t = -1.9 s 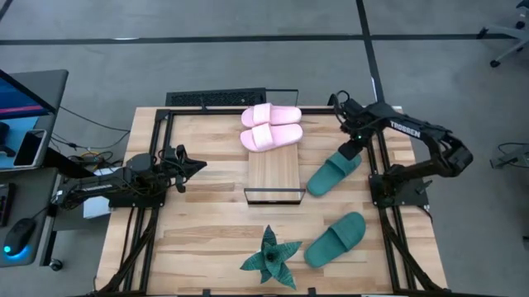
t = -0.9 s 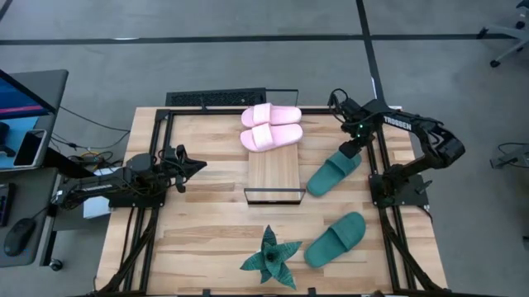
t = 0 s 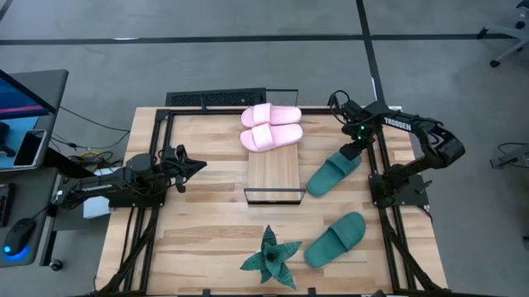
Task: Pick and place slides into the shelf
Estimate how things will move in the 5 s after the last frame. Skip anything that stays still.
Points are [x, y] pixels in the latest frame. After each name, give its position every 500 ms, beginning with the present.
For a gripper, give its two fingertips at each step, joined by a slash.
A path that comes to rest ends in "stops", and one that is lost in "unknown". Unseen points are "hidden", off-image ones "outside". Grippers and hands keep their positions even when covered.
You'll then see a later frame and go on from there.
robot's right gripper: [354, 155]/[360, 150] [353, 154]/[359, 149] [353, 154]/[359, 149] [356, 155]/[360, 150] [353, 155]/[357, 149] [356, 151]/[360, 146] [356, 146]/[361, 140] [353, 139]/[359, 133] [355, 116]/[361, 113] [344, 133]/[349, 130] [345, 144]/[352, 143]

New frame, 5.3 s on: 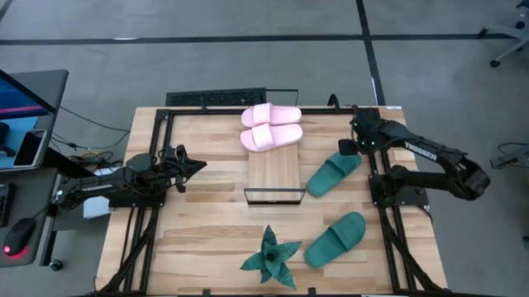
green slide sandal: [334, 172] [334, 172] [334, 172] [334, 171] [335, 170] [335, 168] [337, 165] [341, 160] [346, 157] stops
robot's right gripper: [350, 151]/[357, 150] [351, 159]/[360, 158] [352, 161]/[362, 159] [359, 160]/[359, 160] [361, 160]/[361, 160] [365, 164]/[365, 164] [367, 156]/[367, 156] [372, 149]/[372, 149] [378, 145]/[378, 145] stops

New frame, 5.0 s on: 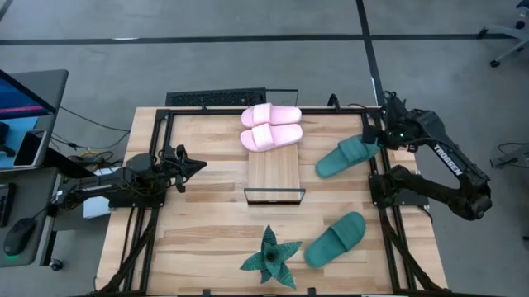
robot's right gripper: [378, 145]/[378, 145] [379, 133]/[379, 133] [377, 133]/[377, 133] [374, 141]/[374, 141] [368, 149]/[368, 149] [377, 146]/[377, 146] [379, 154]/[383, 153] [360, 151]/[372, 151] [355, 158]/[366, 156] [353, 163]/[364, 160] [352, 161]/[363, 158]

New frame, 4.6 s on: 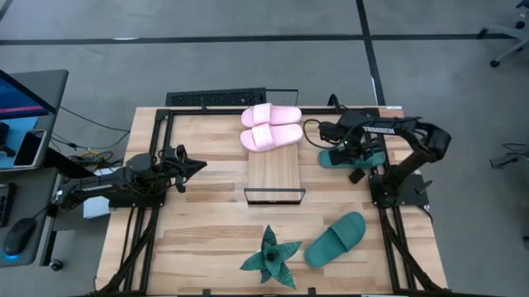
green slide sandal: [352, 157] [352, 157] [352, 157] [352, 156] [349, 151] [343, 142] [331, 139] [309, 144] [293, 148] [288, 151] [285, 153]
robot's right gripper: [352, 163]/[363, 160] [353, 160]/[364, 157] [356, 155]/[366, 154] [357, 153]/[357, 153] [361, 151]/[361, 151] [357, 139]/[357, 139] [351, 139]/[351, 139] [323, 140]/[323, 140] [303, 147]/[303, 147] [301, 150]/[301, 150] [301, 151]/[301, 151]

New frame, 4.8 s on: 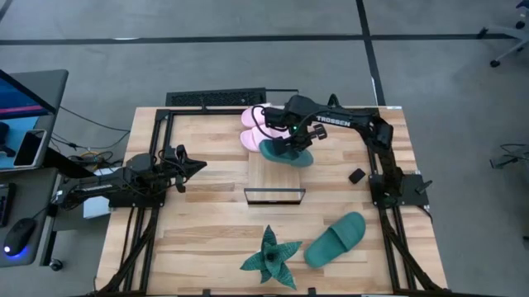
green slide sandal: [286, 153] [284, 154] [281, 158] [278, 160] [276, 158] stops
robot's right gripper: [301, 151]/[301, 151] [299, 153]/[299, 153] [295, 155]/[295, 155] [283, 154]/[283, 154] [281, 153]/[282, 153] [277, 155]/[284, 151] [272, 154]/[284, 149] [270, 150]/[281, 145] [284, 114]/[295, 107] [301, 115]/[306, 99] [345, 133]/[347, 118]

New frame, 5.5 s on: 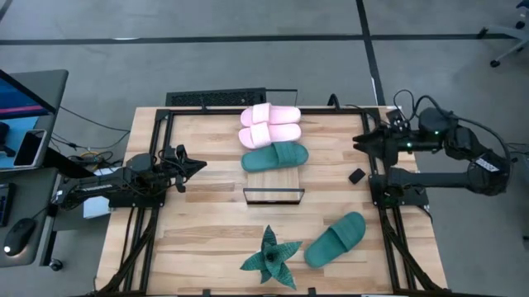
robot's right gripper: [353, 146]/[352, 139] [348, 138]/[349, 134] [359, 138]/[364, 130] [368, 155]/[369, 153] [361, 189]/[362, 188] [360, 171]/[357, 170] [330, 175]/[329, 176] [339, 209]/[341, 209] [348, 227]/[353, 226] [350, 229]/[356, 228] [349, 234]/[356, 233]

